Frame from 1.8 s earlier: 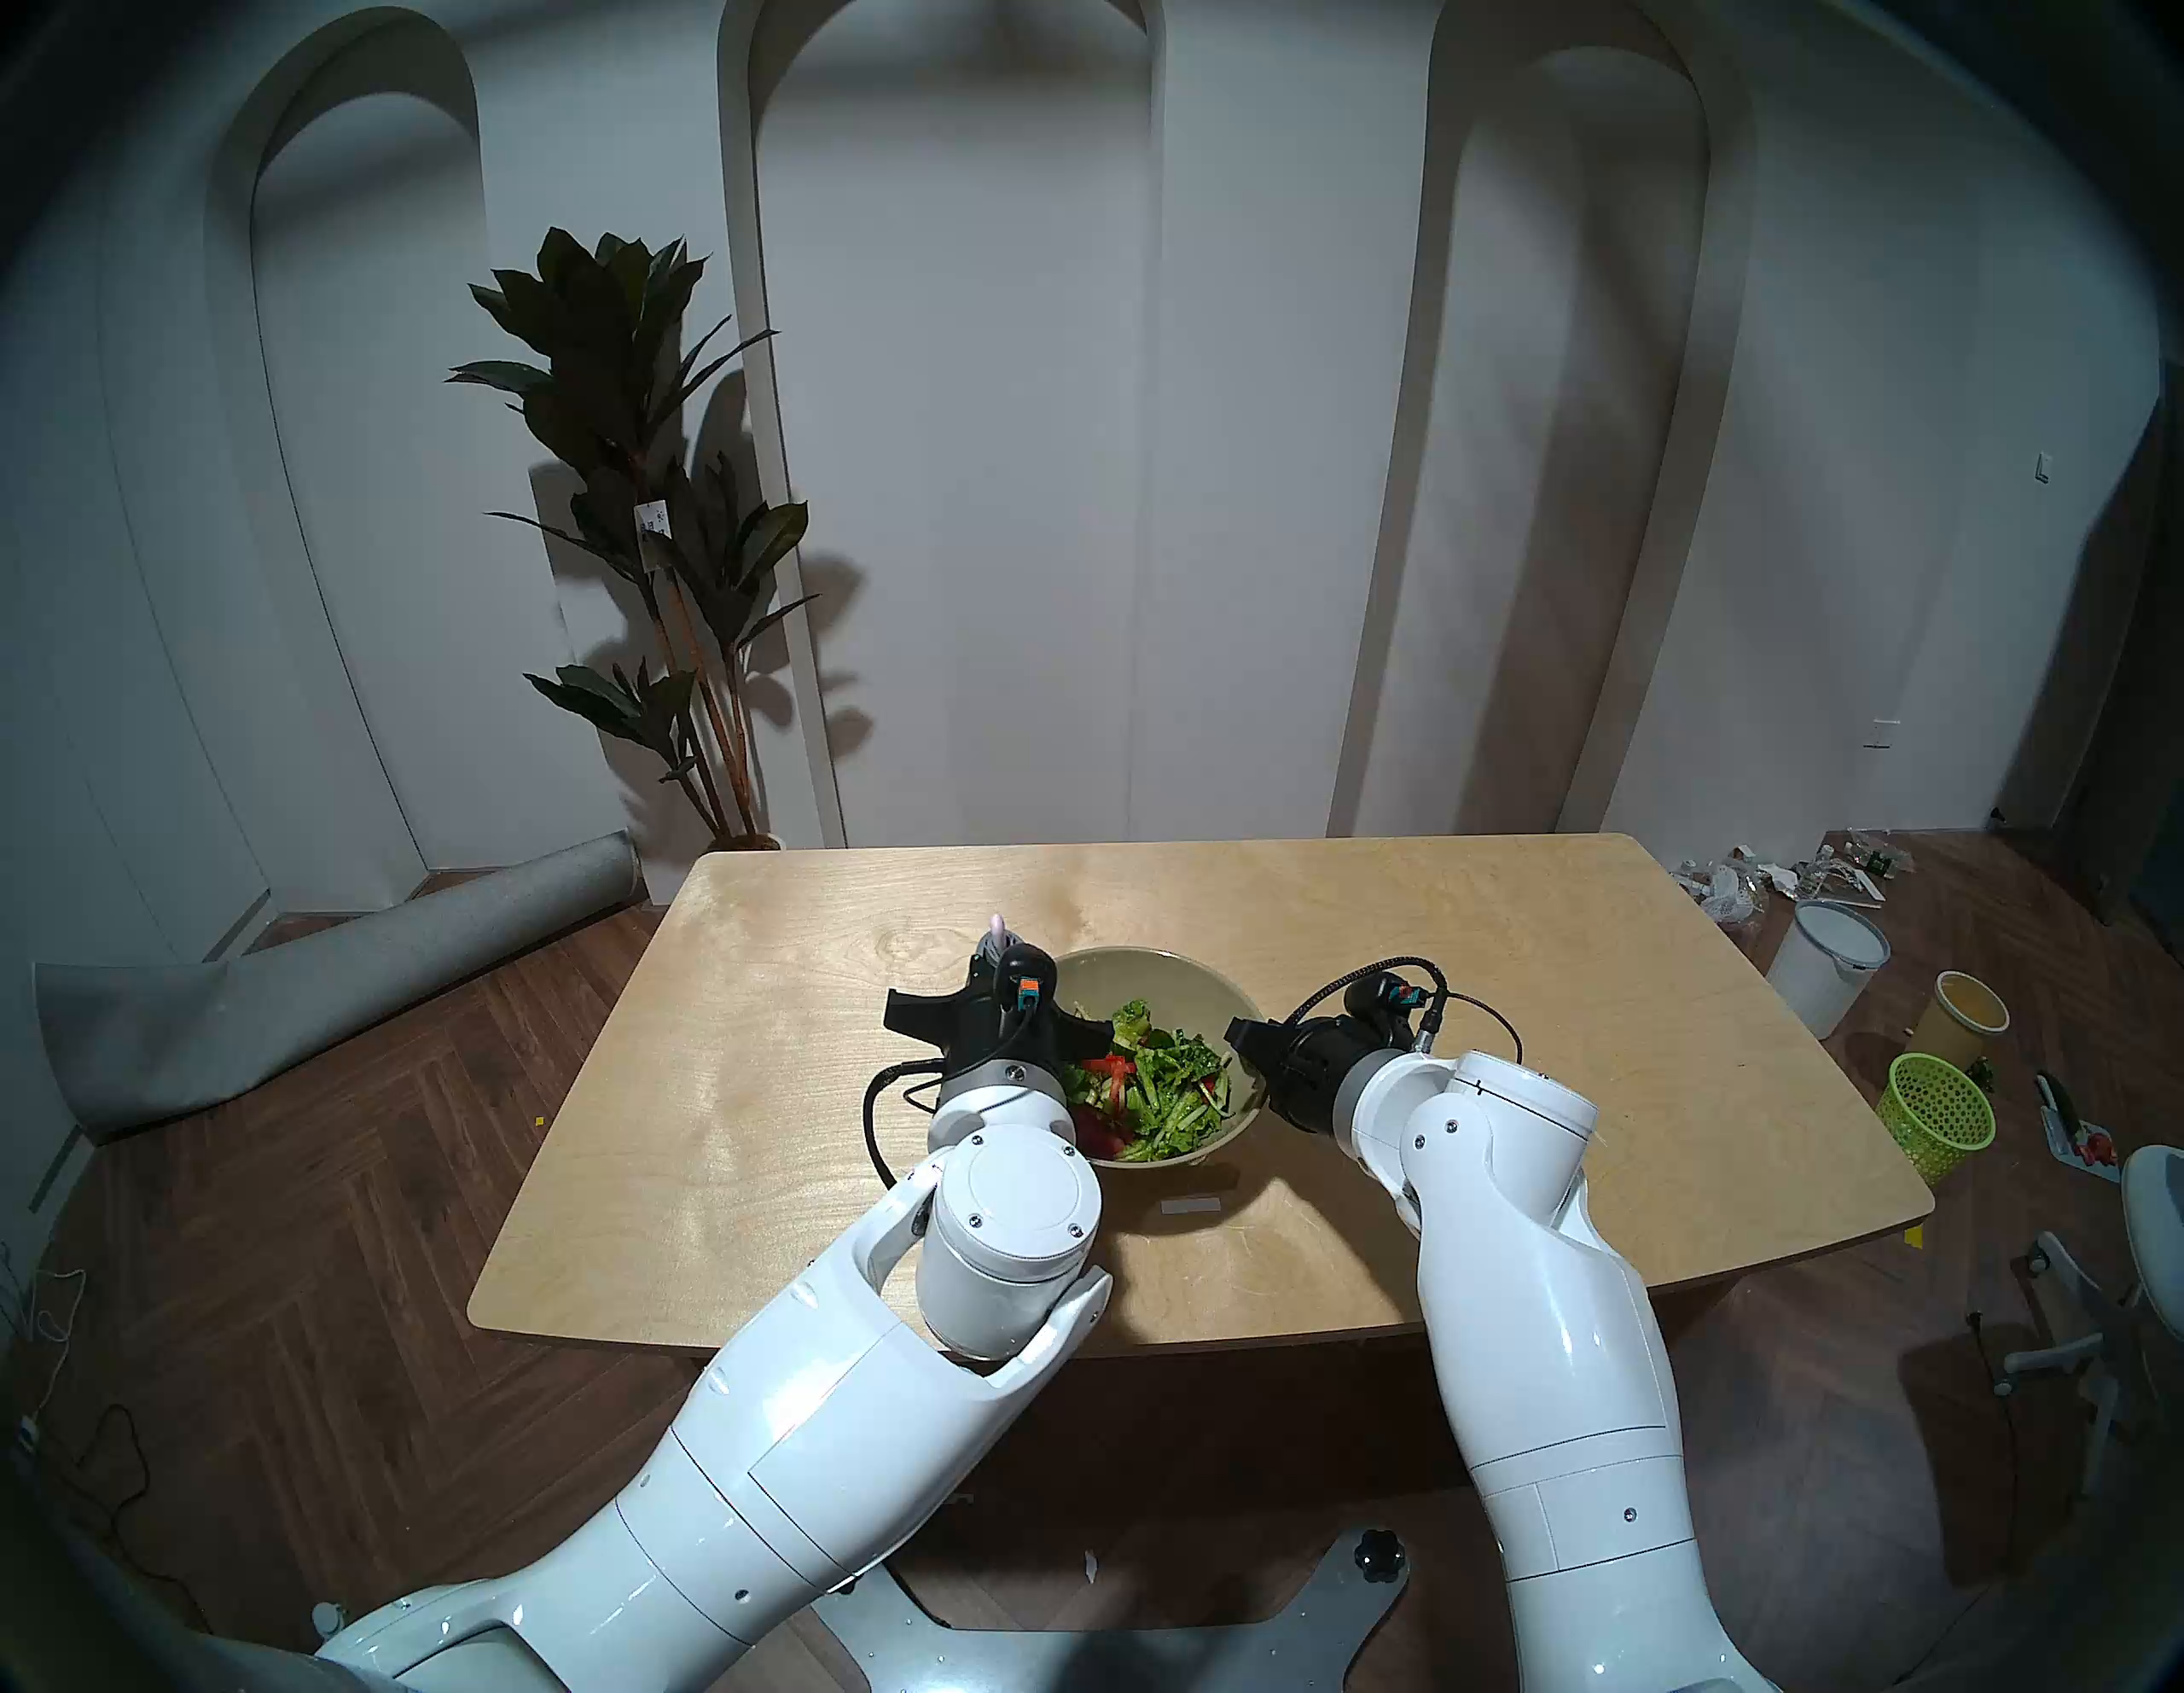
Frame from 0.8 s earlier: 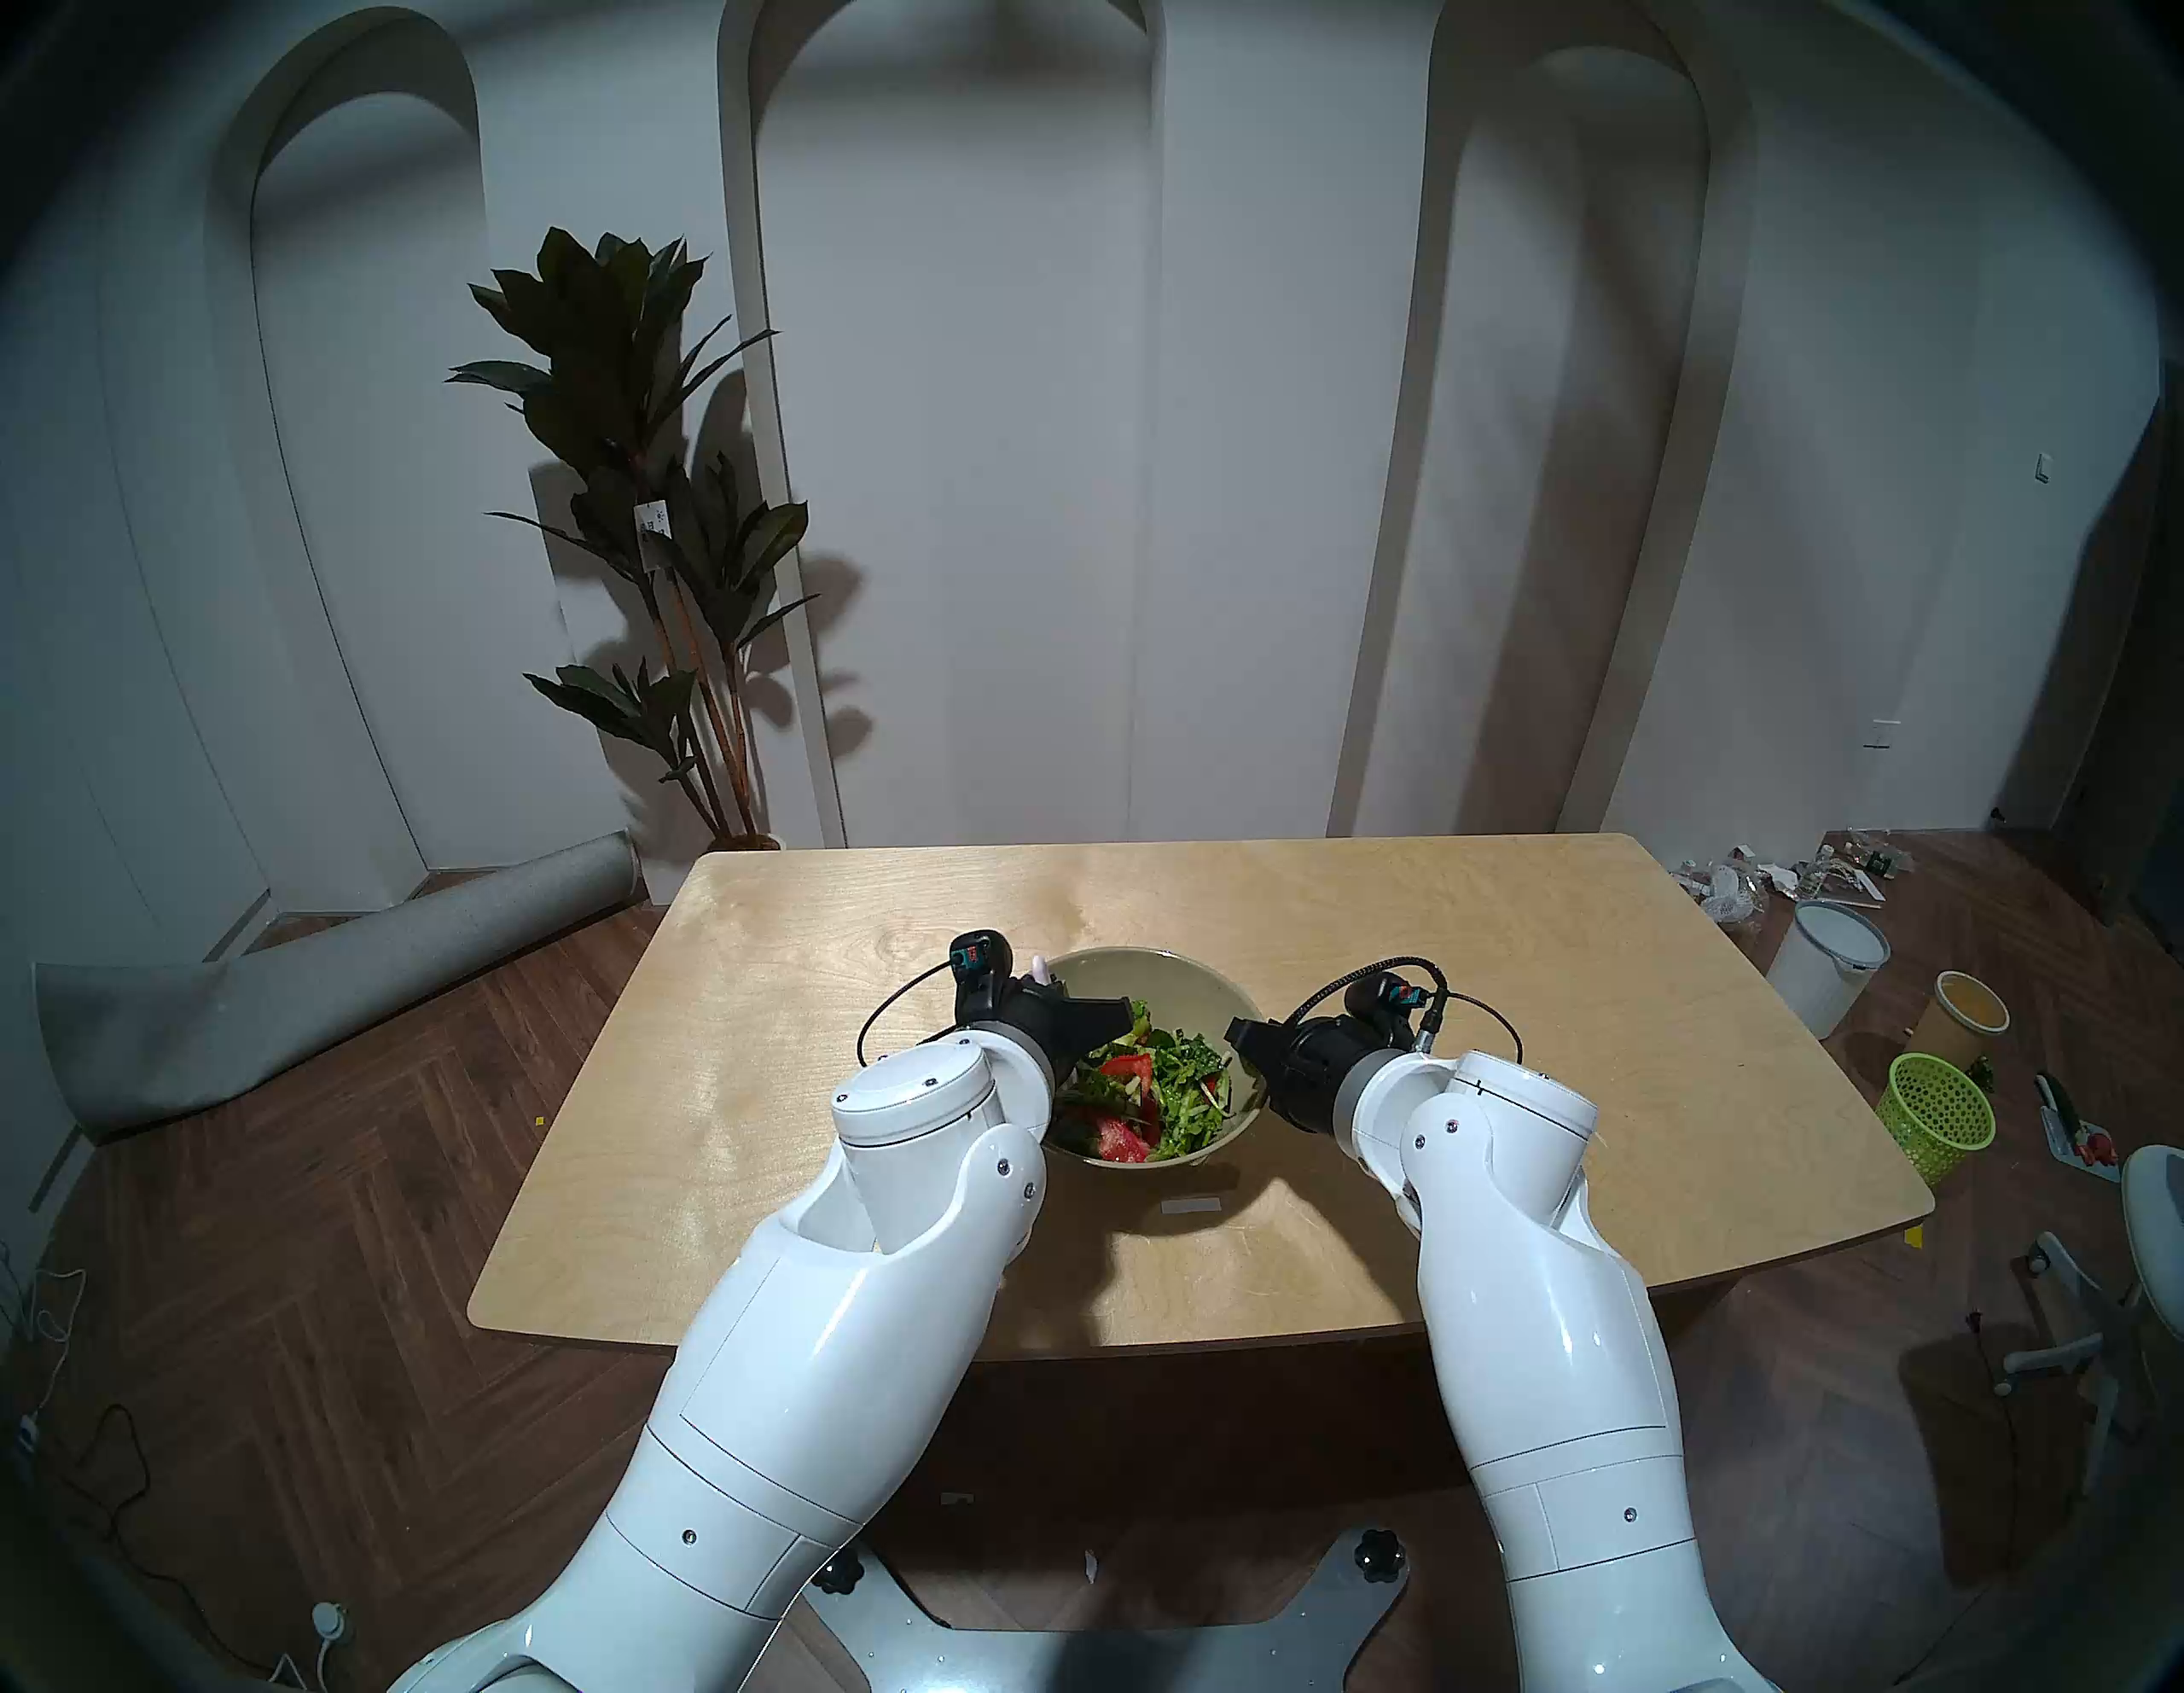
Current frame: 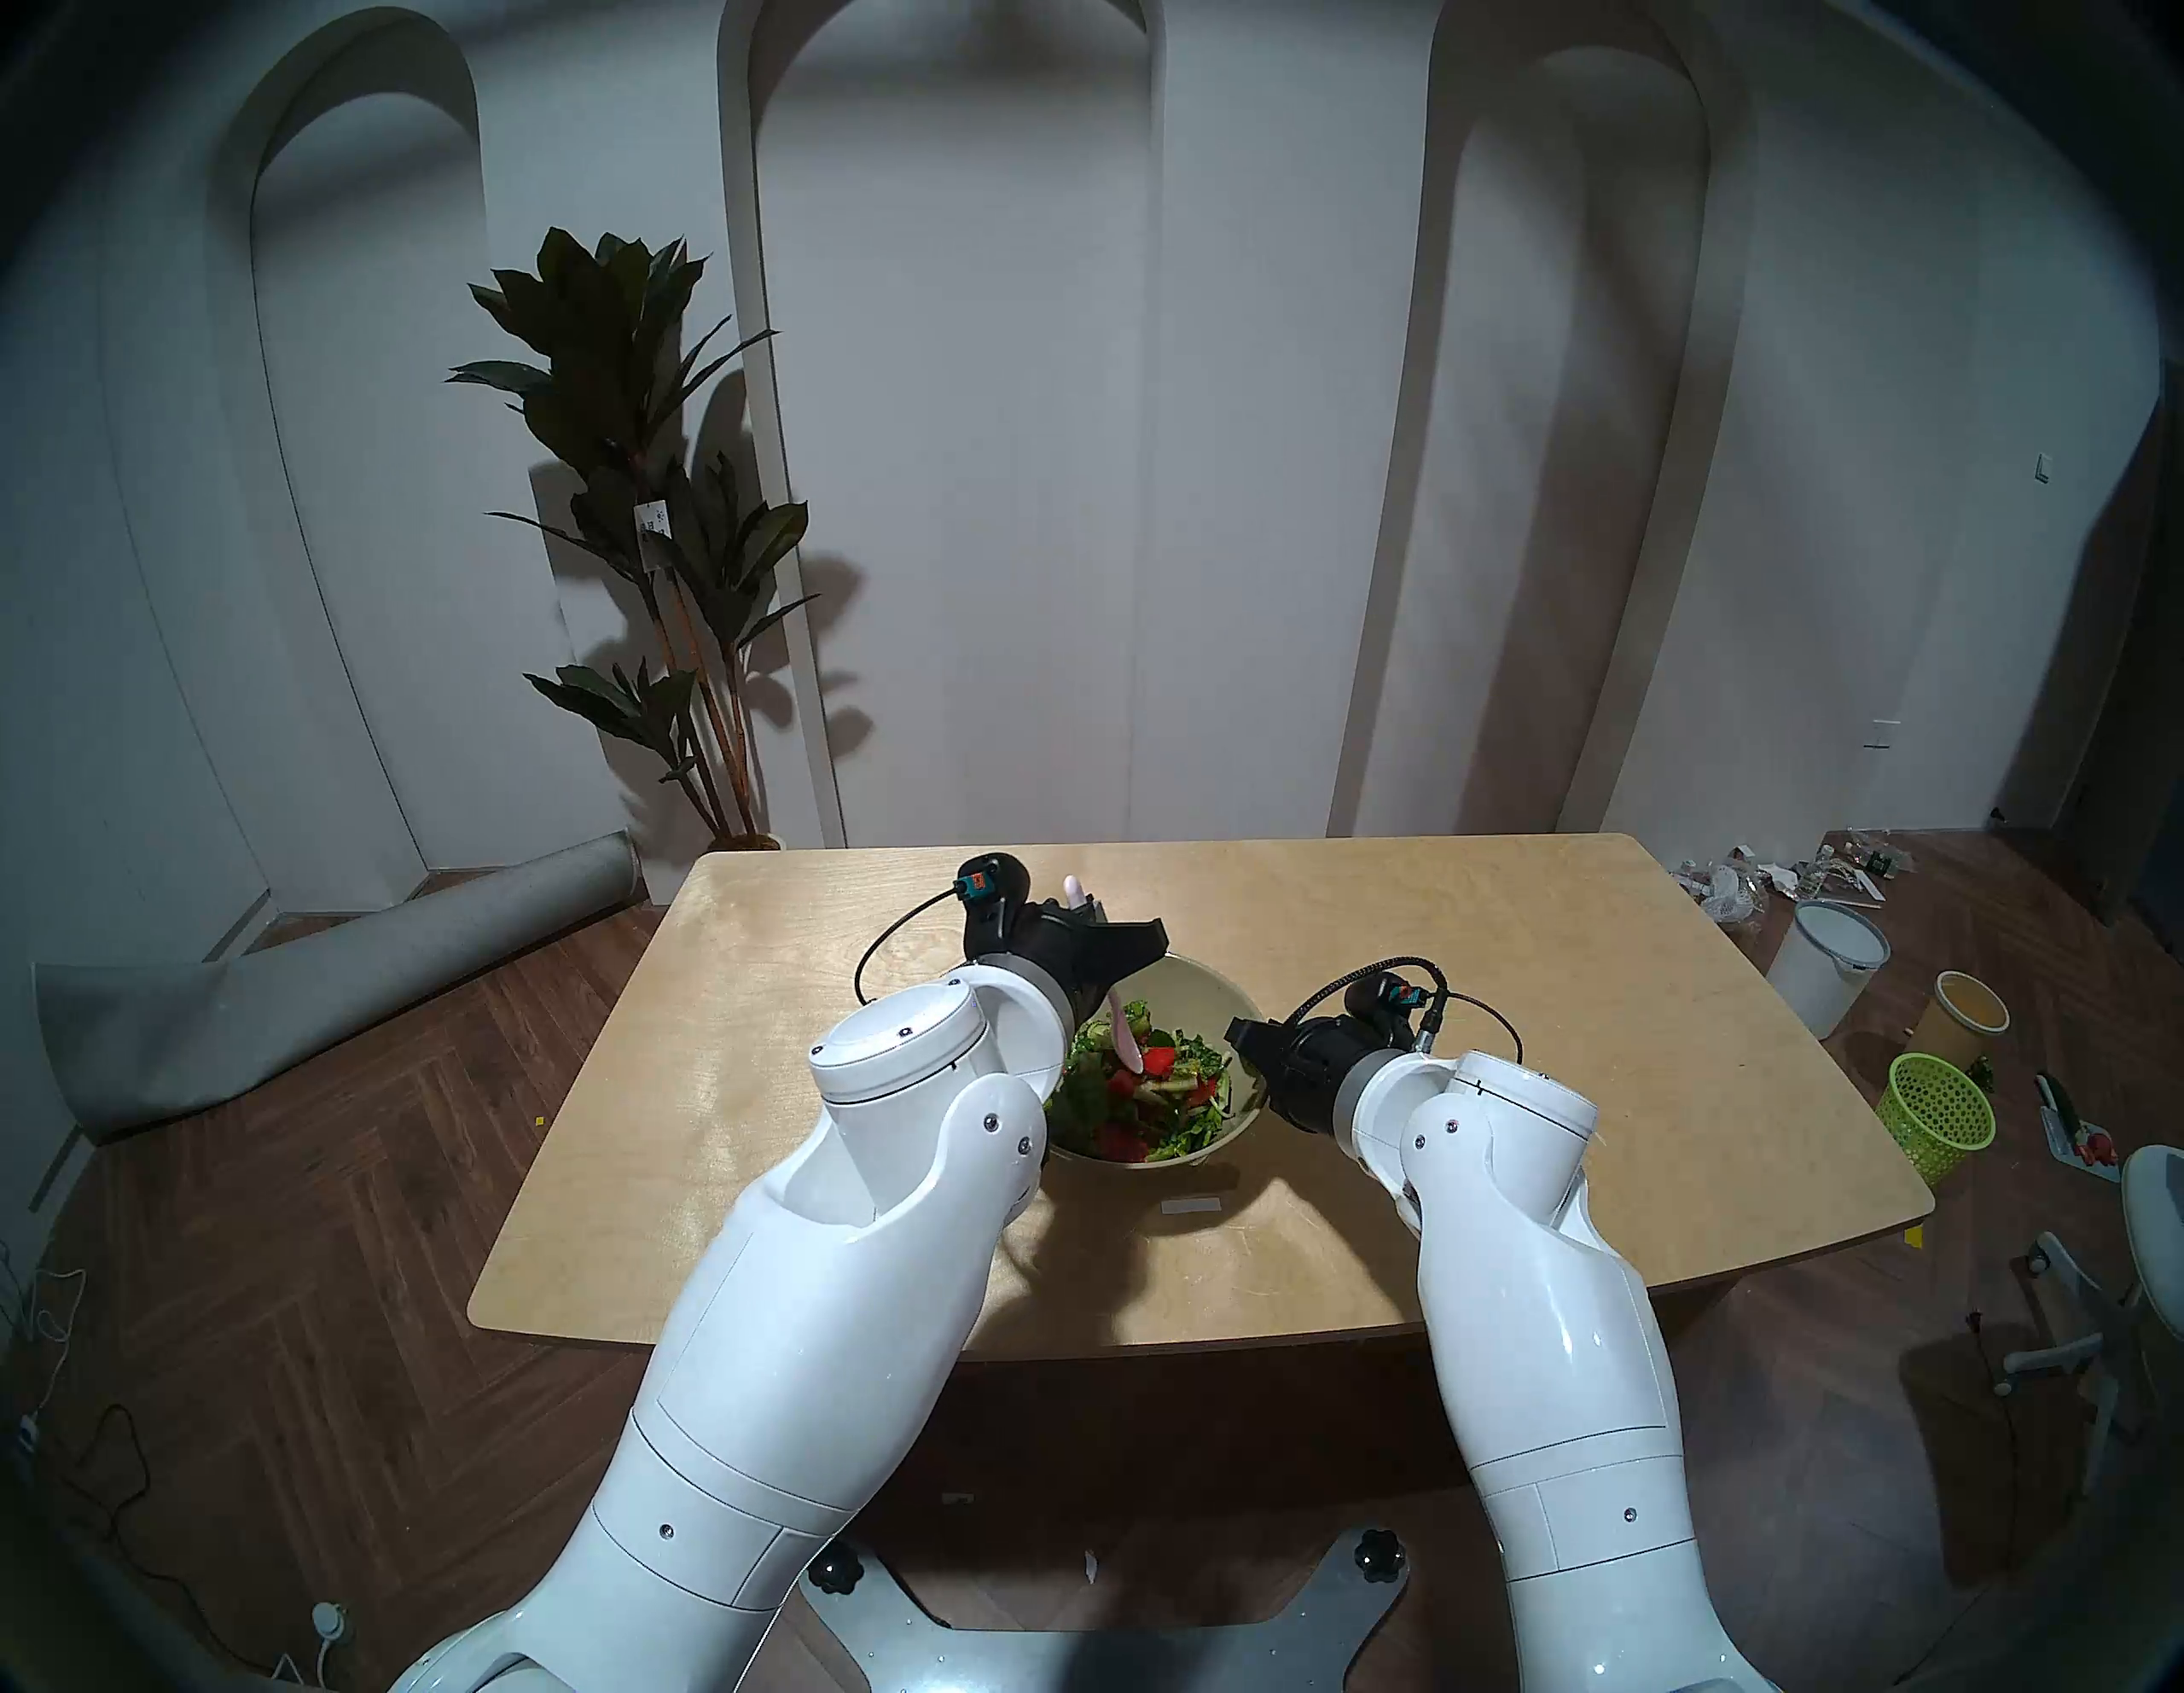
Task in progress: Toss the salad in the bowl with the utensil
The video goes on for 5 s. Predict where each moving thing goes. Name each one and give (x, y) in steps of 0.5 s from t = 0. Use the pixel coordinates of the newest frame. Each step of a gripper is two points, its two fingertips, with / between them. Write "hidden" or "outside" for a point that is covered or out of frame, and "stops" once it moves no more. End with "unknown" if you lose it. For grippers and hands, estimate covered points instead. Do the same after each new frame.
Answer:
pale pink plastic spoon: (1106, 980) (1113, 1000) (1120, 1040) (1120, 1064) (1100, 1024) (1133, 996) (1177, 1032) (1178, 1029) (1174, 1041) (1164, 1051) (1153, 1065)
robot's left gripper: (1084, 908)/(1087, 907) (1102, 919)/(1105, 919) (1131, 1003)/(1135, 1003) (1130, 1021)/(1133, 1023) (1094, 950)/(1097, 951) (1122, 909)/(1125, 910) (1182, 977)/(1185, 978) (1195, 939)/(1198, 939) (1196, 968)/(1199, 968) (1182, 976)/(1185, 977) (1173, 996)/(1176, 997)

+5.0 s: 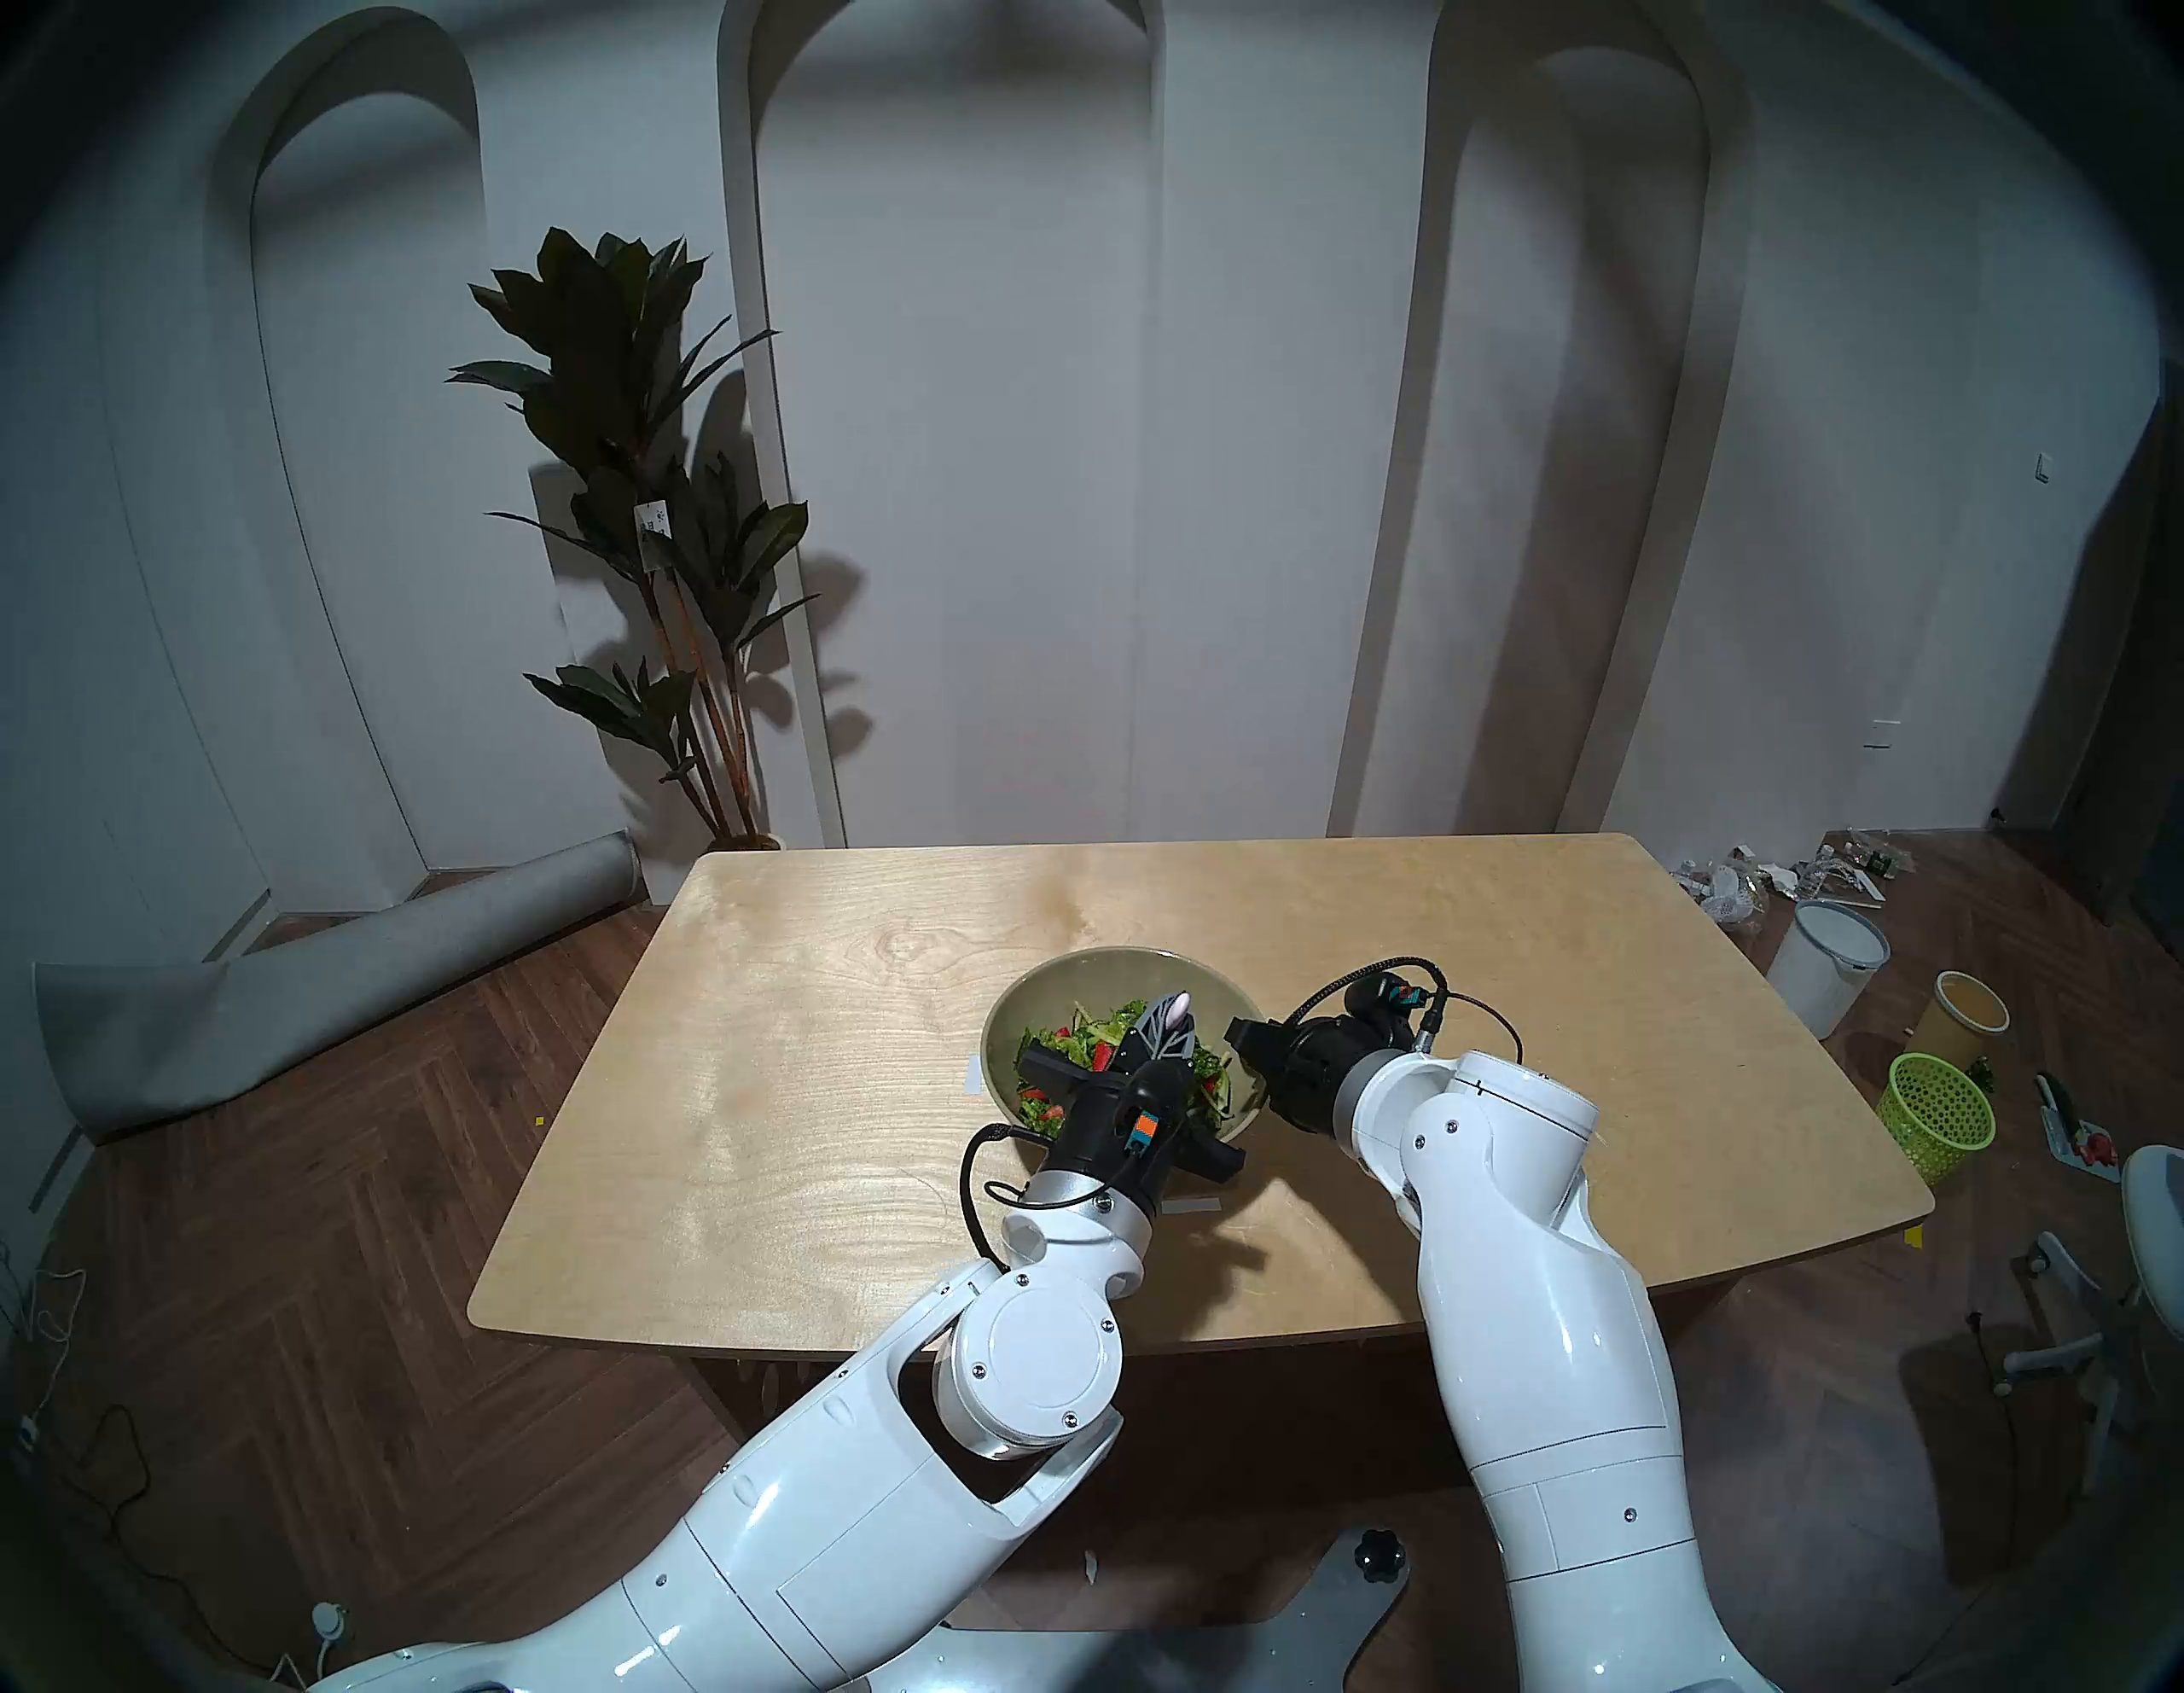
pale pink plastic spoon: (1153, 1065) (1132, 1053) (1110, 1038) (1094, 1025) (1075, 1003) (1057, 981) (1051, 989) stops
robot's left gripper: (1173, 996)/(1176, 997) (1157, 996)/(1160, 997) (1117, 959)/(1120, 960) (1101, 945)/(1104, 947) (1079, 921)/(1082, 923) (1041, 895)/(1044, 895) (1022, 909)/(1025, 909) (1020, 929)/(1023, 929) (1019, 925)/(1022, 925) (1010, 906)/(1012, 905) (1004, 927)/(1007, 926)
robot's right gripper: (1231, 1034)/(1229, 1033) (1231, 1034)/(1229, 1033) (1231, 1034)/(1229, 1033) (1231, 1034)/(1229, 1033) (1231, 1034)/(1229, 1033) (1231, 1034)/(1228, 1033) (1231, 1034)/(1229, 1033) (1232, 1034)/(1230, 1033) (1264, 1043)/(1194, 1006) (1258, 1033)/(1191, 994) (1376, 899)/(1320, 847)

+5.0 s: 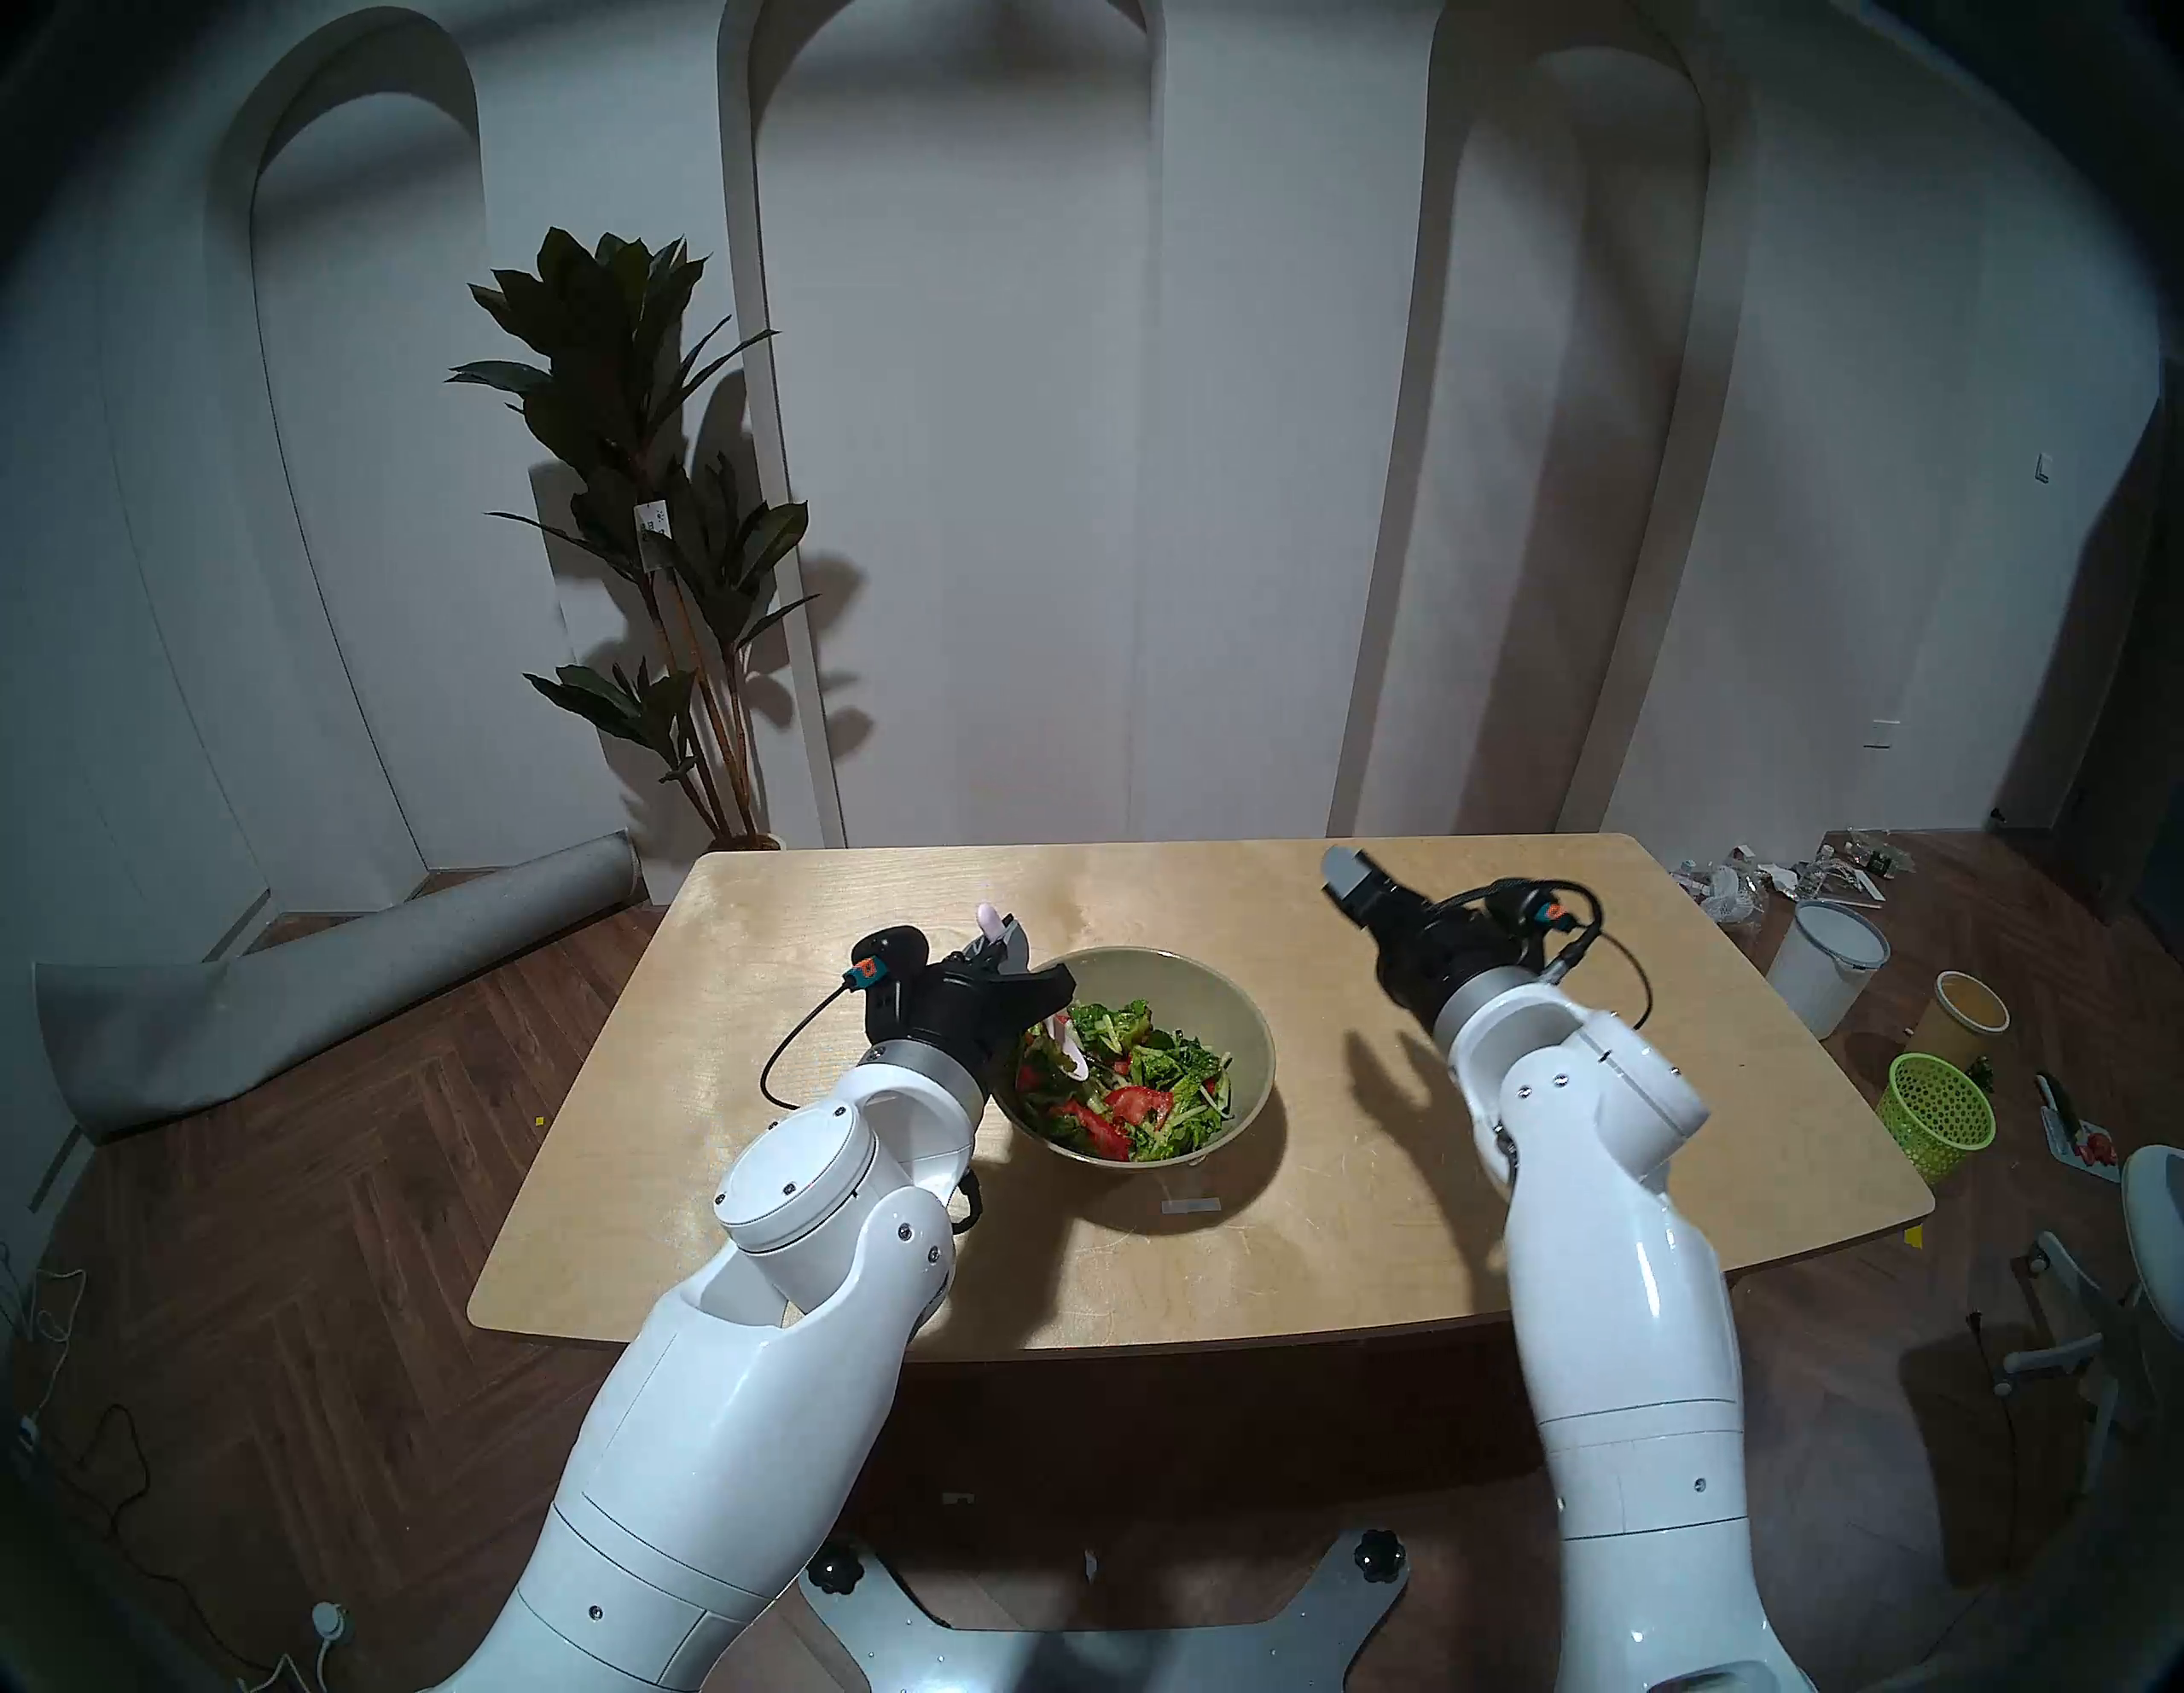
pale pink plastic spoon: (1037, 997) (1013, 995) (998, 1003) (1014, 1021) (1009, 1002) (1000, 997) (992, 1006) (990, 1014) (1003, 1027) (1012, 1039) (1004, 1047)
robot's left gripper: (1004, 927)/(1007, 926) (954, 921)/(956, 919) (947, 944)/(949, 942) (958, 973)/(960, 971) (965, 941)/(968, 940) (946, 934)/(948, 933) (934, 955)/(937, 954) (937, 967)/(939, 965) (961, 985)/(963, 983) (962, 990)/(965, 989) (949, 1001)/(961, 994)
robot's right gripper: (1376, 899)/(1320, 847) (1443, 860)/(1390, 795) (1460, 898)/(1401, 829) (1454, 885)/(1396, 815) (1440, 863)/(1385, 800) (1444, 846)/(1386, 796) (1455, 841)/(1392, 796) stops

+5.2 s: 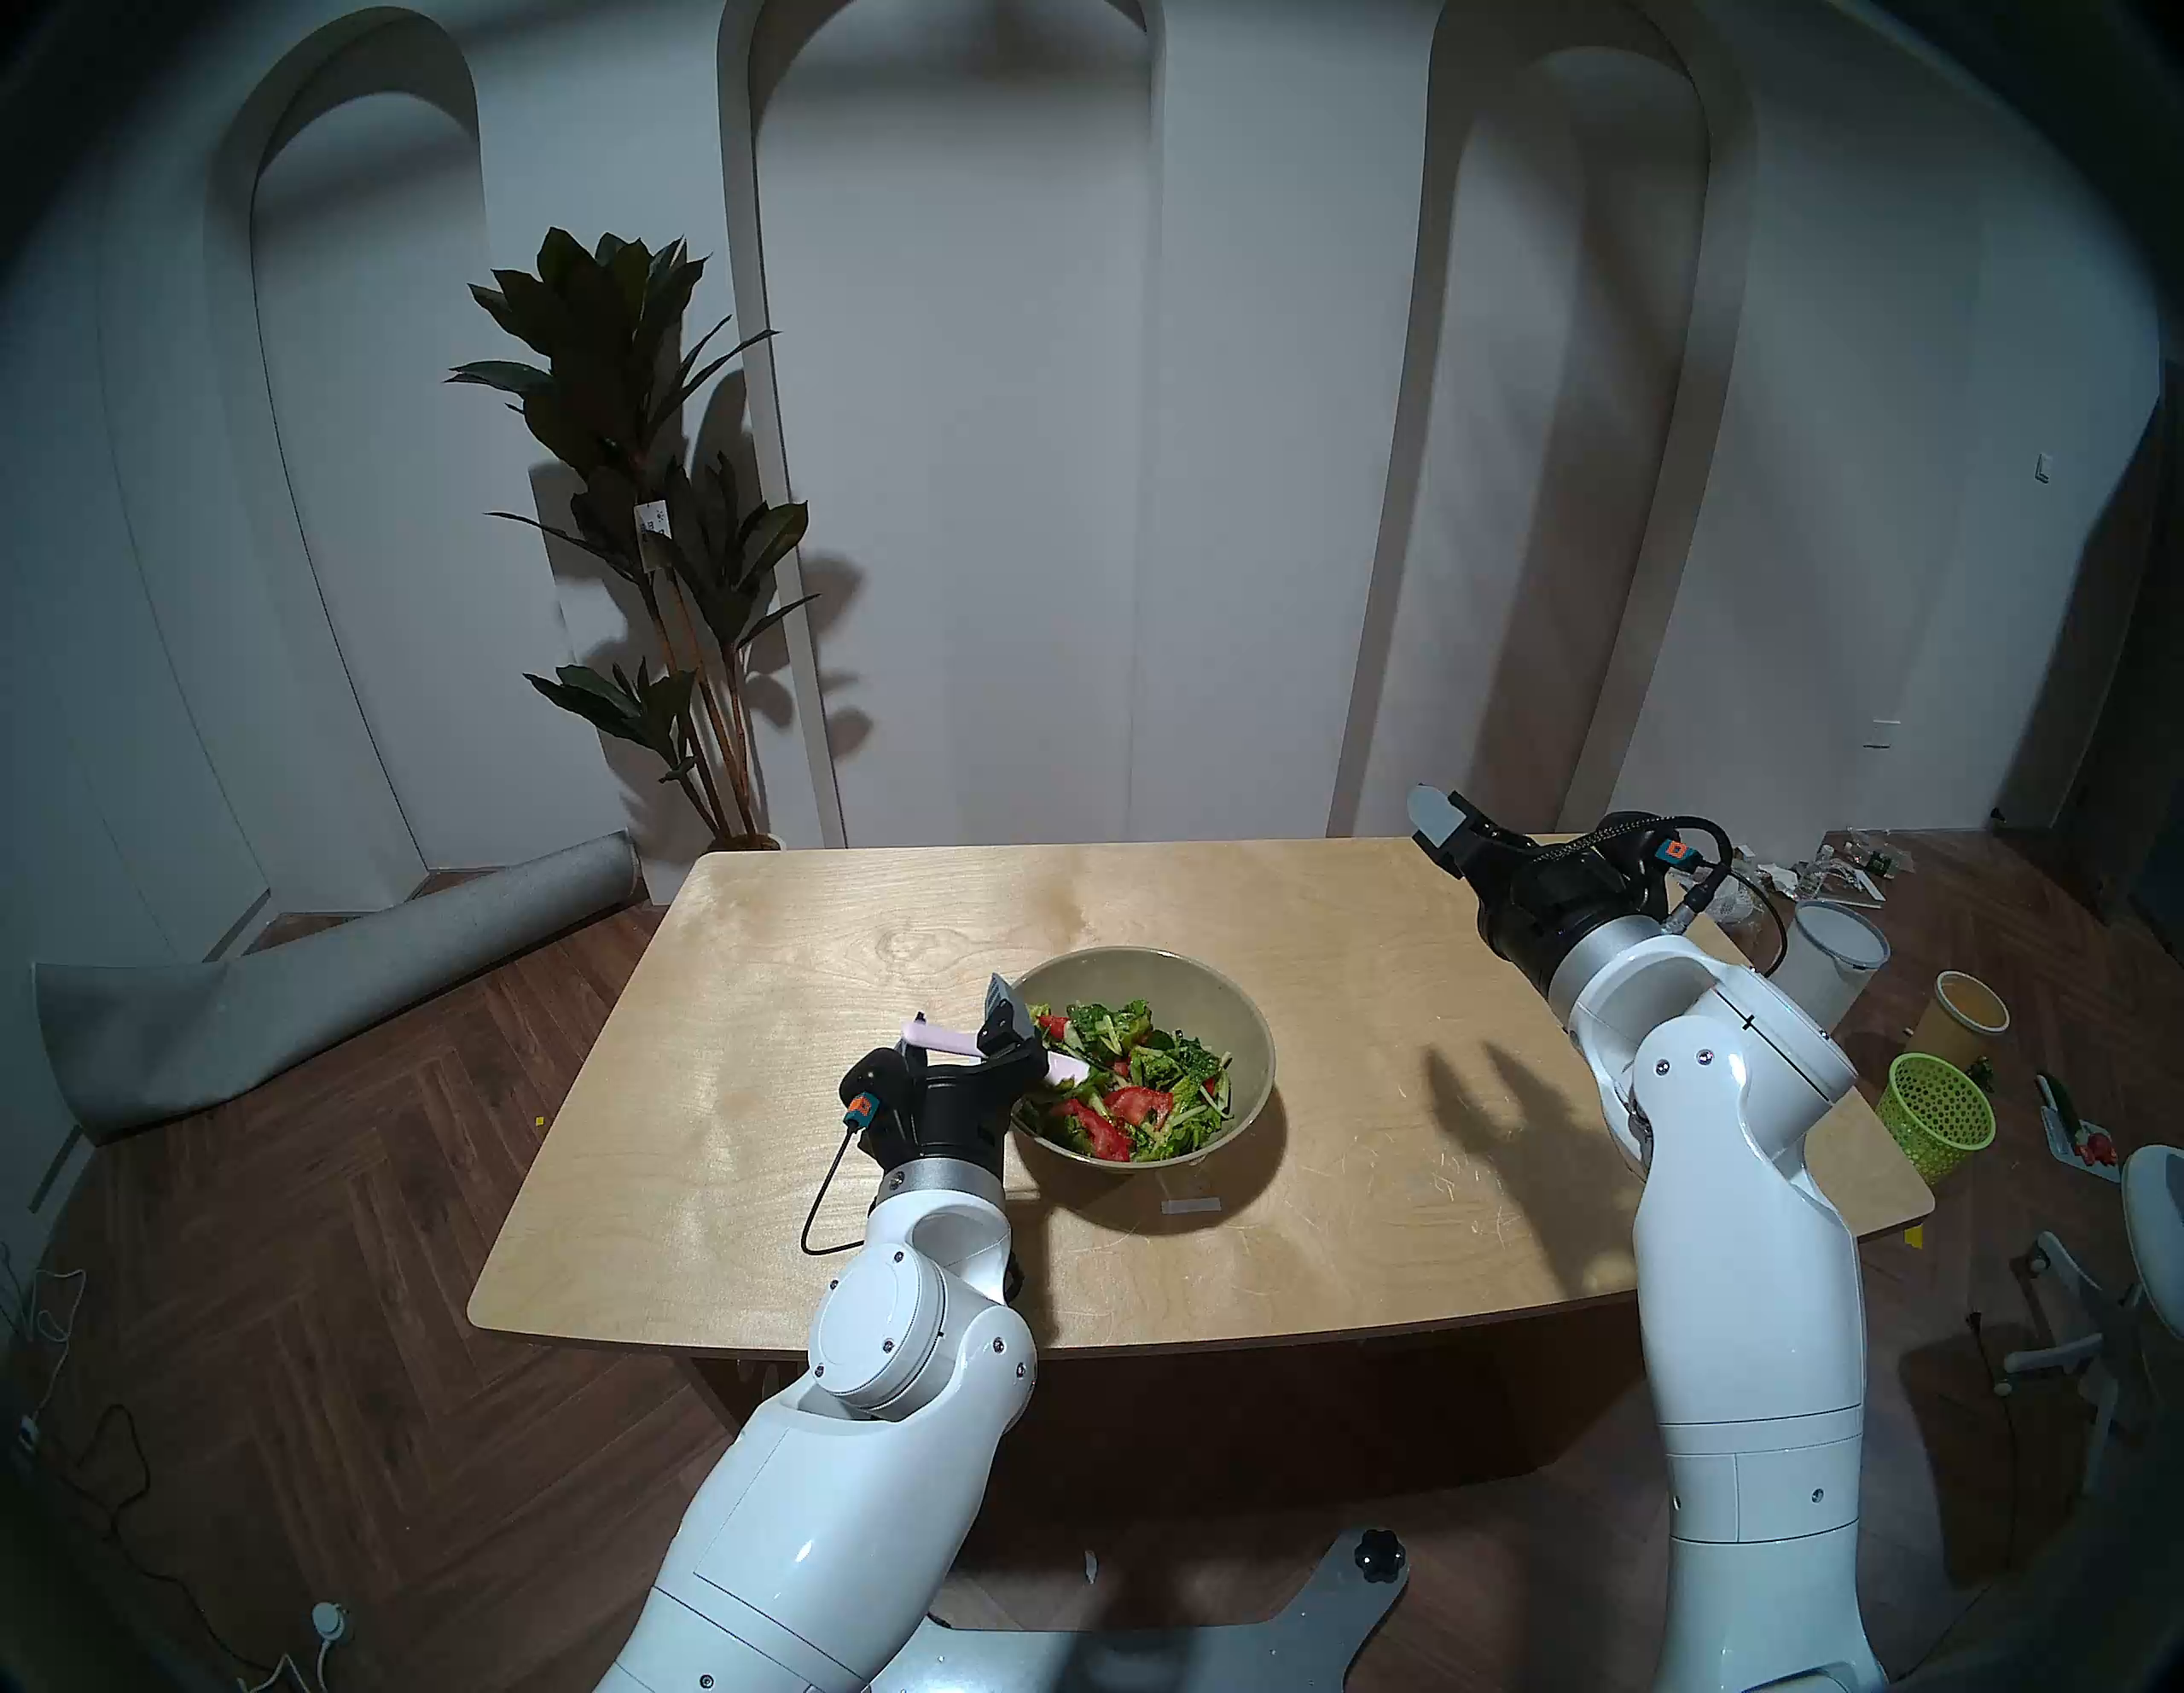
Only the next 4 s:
robot's left gripper: (941, 1008)/(961, 996) (907, 1021)/(979, 978) (856, 957)/(943, 916) (799, 867)/(905, 854) (784, 859)/(890, 878) (752, 850)/(855, 864) (736, 843)/(840, 854) stops
robot's right gripper: (1465, 838)/(1401, 789) (1464, 838)/(1400, 789) (1463, 836)/(1400, 788) (1563, 847)/(1477, 824) (1517, 864)/(1426, 874) (1524, 875)/(1434, 879) stops

